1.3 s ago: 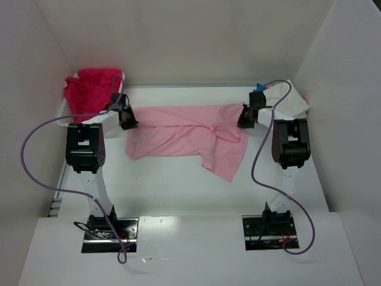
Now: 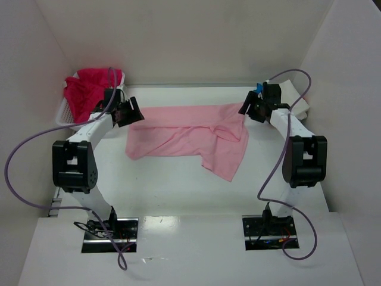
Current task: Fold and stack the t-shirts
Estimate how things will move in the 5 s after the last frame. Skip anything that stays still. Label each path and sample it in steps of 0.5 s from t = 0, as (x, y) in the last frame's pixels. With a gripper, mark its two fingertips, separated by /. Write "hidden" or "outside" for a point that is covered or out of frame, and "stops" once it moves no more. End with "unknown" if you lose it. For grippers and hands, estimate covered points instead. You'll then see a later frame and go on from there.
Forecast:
pink t-shirt: (193, 135) (193, 135) (193, 135) (194, 135) (195, 135) (196, 136) (197, 139) stops
robot's left gripper: (132, 122)/(144, 118) (133, 150)/(145, 146) (132, 157)/(144, 152) (131, 156)/(139, 153) (135, 154)/(135, 154) (131, 149)/(131, 149) (128, 151)/(128, 151) (127, 156)/(135, 152) (131, 170)/(139, 165) (129, 169)/(135, 165) (131, 167)/(131, 167)
robot's right gripper: (240, 113)/(251, 118) (227, 145)/(238, 152) (230, 157)/(241, 164) (233, 163)/(241, 168) (238, 165)/(238, 165) (245, 164)/(245, 164) (253, 161)/(253, 161) (247, 156)/(256, 163) (246, 156)/(257, 164) (246, 158)/(254, 164) (249, 162)/(249, 162)

